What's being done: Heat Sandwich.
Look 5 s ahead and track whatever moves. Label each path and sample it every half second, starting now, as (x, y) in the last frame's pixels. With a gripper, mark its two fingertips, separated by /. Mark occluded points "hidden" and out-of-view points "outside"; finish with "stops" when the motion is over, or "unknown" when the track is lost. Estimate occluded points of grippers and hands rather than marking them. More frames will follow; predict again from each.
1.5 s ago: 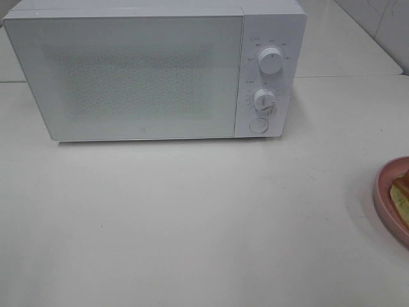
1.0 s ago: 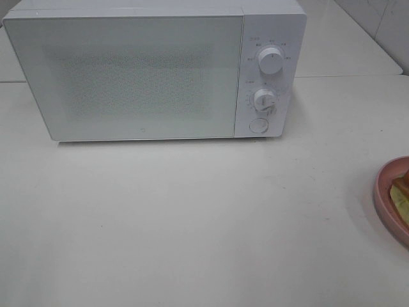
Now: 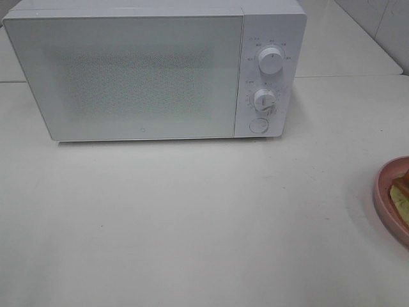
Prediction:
black robot gripper: outside outside outside (398, 75)/(405, 75) (343, 97)/(350, 97) (305, 114)/(313, 114) (277, 138)/(285, 138) (276, 143)/(283, 144) (284, 135)/(289, 138) (290, 143)/(293, 147) (290, 143)/(291, 149)

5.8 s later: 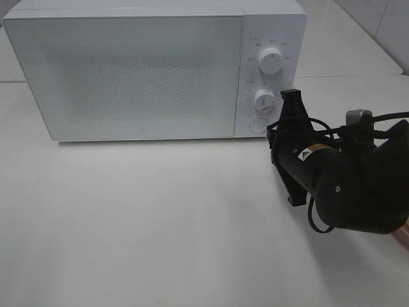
white microwave door: (131, 78) (131, 78) (131, 78) (131, 78) (131, 78) (128, 91) (112, 112) (79, 140) (70, 146) stops
black robot gripper: (272, 129)/(272, 134) (264, 126)/(265, 131) (262, 124)/(262, 128) (260, 122)/(260, 127) (258, 122)/(258, 127) (257, 122)/(257, 127) (256, 122)/(257, 127) (256, 122)/(257, 126) (257, 121)/(258, 126) (257, 122)/(258, 126) (255, 135)/(257, 139)

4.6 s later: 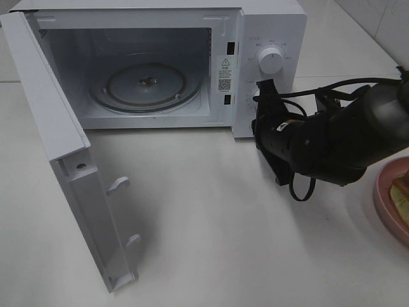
black robot gripper: (256, 122)/(258, 127) (254, 139)/(257, 142) (265, 166)/(270, 167) (286, 200)/(301, 198) (306, 217)/(333, 213) (345, 218)/(374, 209) (361, 223)/(387, 210) (362, 234)/(383, 219) (361, 241)/(379, 225) (357, 237)/(375, 223) (367, 236)/(381, 222)

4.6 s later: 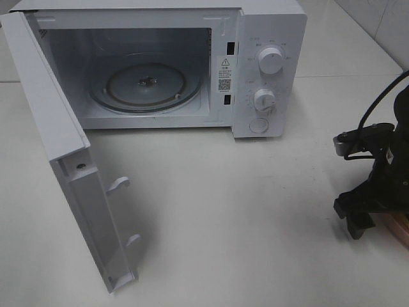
pink plate with sandwich: (404, 201) (404, 201) (404, 201) (405, 198) hidden hidden hidden hidden (391, 157) (365, 161) (339, 163)
black robot gripper: (356, 237)/(374, 223) (369, 236)/(382, 222) (382, 235)/(389, 221) (393, 232)/(396, 219) (400, 226)/(402, 213) (405, 221)/(406, 208) (405, 211)/(406, 199) (402, 204)/(402, 192) (389, 200)/(389, 187) (366, 203)/(366, 189) (346, 204)/(346, 190)

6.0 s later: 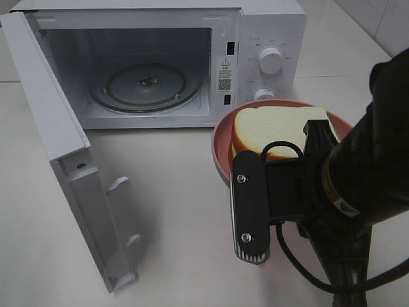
pink plate with sandwich: (285, 158) (258, 158) (230, 157) (218, 159) (216, 164) (220, 159) (220, 150) (211, 142) (192, 138) (173, 130) (157, 121)
black robot gripper: (305, 202)/(305, 188) (286, 202)/(286, 188) (266, 202)/(266, 187) (258, 203)/(258, 189) (258, 206)/(258, 192) (266, 196)/(266, 183) (268, 183)/(268, 170) (258, 174)/(258, 161) (235, 167)/(235, 155) (211, 157)/(211, 146) (191, 145)/(191, 134)

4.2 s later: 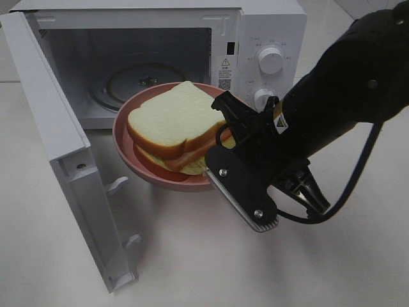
pink plate with sandwich: (184, 136) (167, 127) (153, 118) (141, 111) (132, 104) (130, 97) (128, 90) (132, 84) (139, 84) (142, 85) (144, 85)
black robot gripper: (226, 165)/(226, 153) (204, 153)/(204, 142) (186, 142)/(186, 131) (172, 131)/(172, 122) (160, 122)/(160, 113) (153, 114)/(153, 106) (145, 106)/(145, 98) (146, 100)/(146, 93) (151, 100)/(151, 92) (154, 103)/(153, 90) (154, 105)/(153, 85)

